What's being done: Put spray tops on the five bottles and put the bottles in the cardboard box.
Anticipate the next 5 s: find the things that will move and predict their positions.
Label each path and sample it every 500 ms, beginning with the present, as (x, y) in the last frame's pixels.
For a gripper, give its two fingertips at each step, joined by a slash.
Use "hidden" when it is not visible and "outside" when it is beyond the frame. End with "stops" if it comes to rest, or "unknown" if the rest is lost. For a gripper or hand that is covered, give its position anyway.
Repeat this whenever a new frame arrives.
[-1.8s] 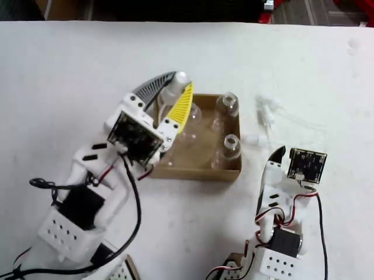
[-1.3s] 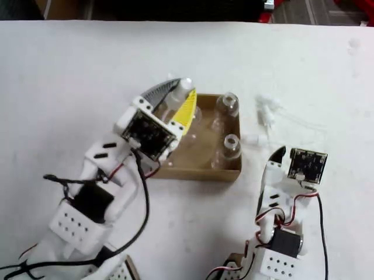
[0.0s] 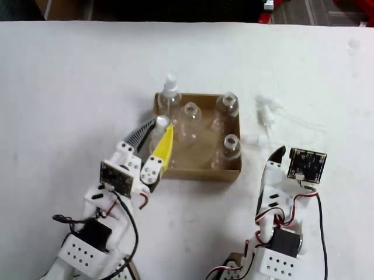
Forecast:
white spray top: (160, 129) (163, 133) (165, 135) stops
left gripper: (156, 119)/(172, 123) (159, 123)/(175, 128) (151, 124)/(167, 130) (126, 123)/(143, 126) (102, 123)/(120, 123) (85, 139)/(102, 135) (82, 139)/(99, 136) (84, 139)/(101, 136) (85, 139)/(102, 136) (89, 139)/(105, 137) (102, 139)/(119, 141)

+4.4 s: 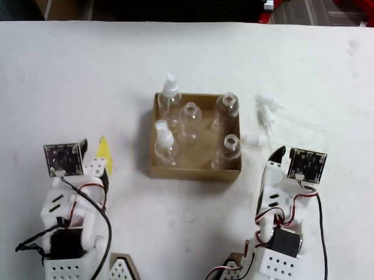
left gripper: (86, 139)/(103, 136) (99, 139)/(116, 141) (108, 139)/(115, 141) (107, 139)/(110, 141) (103, 139)/(107, 141) (98, 140)/(110, 141) (98, 140)/(103, 140) (96, 140)/(118, 140) (94, 140)/(116, 139) (93, 138)/(106, 138) (92, 139)/(104, 139)

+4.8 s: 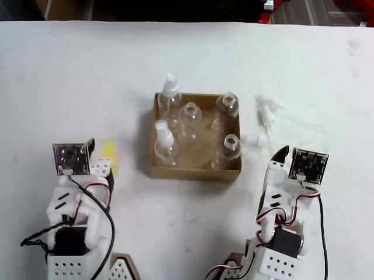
white spray top: (268, 120) (268, 120) (268, 120) (268, 120) (268, 120) (268, 120) (268, 120) hidden (261, 132) (260, 134) (259, 134)
left gripper: (93, 138)/(107, 139) (91, 139)/(99, 139) (89, 139)/(92, 139) stops
right gripper: (288, 145)/(295, 148) (290, 143)/(303, 146) (295, 134)/(312, 138) (301, 103)/(322, 105) (293, 84)/(315, 81) (272, 100)/(292, 91) (265, 109)/(282, 97) (264, 111)/(280, 99) (276, 112)/(288, 98) (278, 120)/(286, 102) (267, 120)/(275, 105)

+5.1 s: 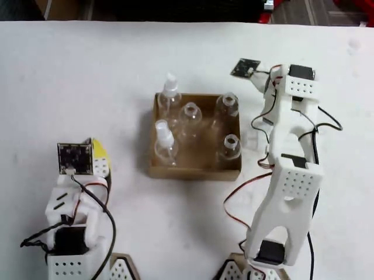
white spray top: hidden hidden hidden hidden hidden (283, 69) (285, 60) (221, 43) (192, 42) (186, 52) (188, 73)
white spray top: (259, 144) (258, 150) (257, 152) (257, 152) (257, 152) (257, 152) (257, 152) hidden hidden hidden hidden
right gripper: (265, 120)/(272, 106) (263, 125)/(270, 111) (263, 125)/(269, 115) (277, 98)/(284, 91) (282, 76)/(294, 71) (275, 68)/(294, 64) (273, 48)/(294, 45) (208, 35)/(227, 28) (179, 35)/(196, 27) (174, 44)/(189, 36) (176, 66)/(190, 58)

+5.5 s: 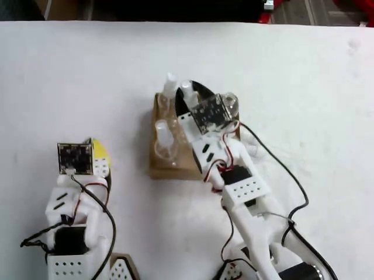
white spray top: (189, 95) (194, 95) (192, 96) (193, 101) (189, 103) stops
right gripper: (179, 87)/(192, 80) (185, 87)/(197, 82) (183, 88)/(195, 82) (184, 92)/(203, 83) (177, 97)/(195, 89) (183, 89)/(196, 83) (186, 83)/(195, 80) (197, 74)/(204, 73) (224, 68)/(232, 65) (238, 98)/(249, 92) (253, 127)/(266, 118)

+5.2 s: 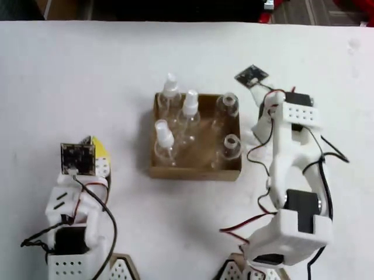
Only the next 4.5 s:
white spray top: (255, 139) (255, 139) (255, 139) hidden hidden (275, 33) (224, 51) (226, 31) (227, 41) (228, 50)
right gripper: (258, 139)/(272, 128) (248, 143)/(261, 132) (250, 143)/(257, 134) (262, 125)/(270, 117) (272, 85)/(284, 79) (264, 32)/(283, 29) (213, 48)/(232, 43) (213, 24)/(234, 19) (216, 33)/(234, 29) (218, 41)/(233, 37)

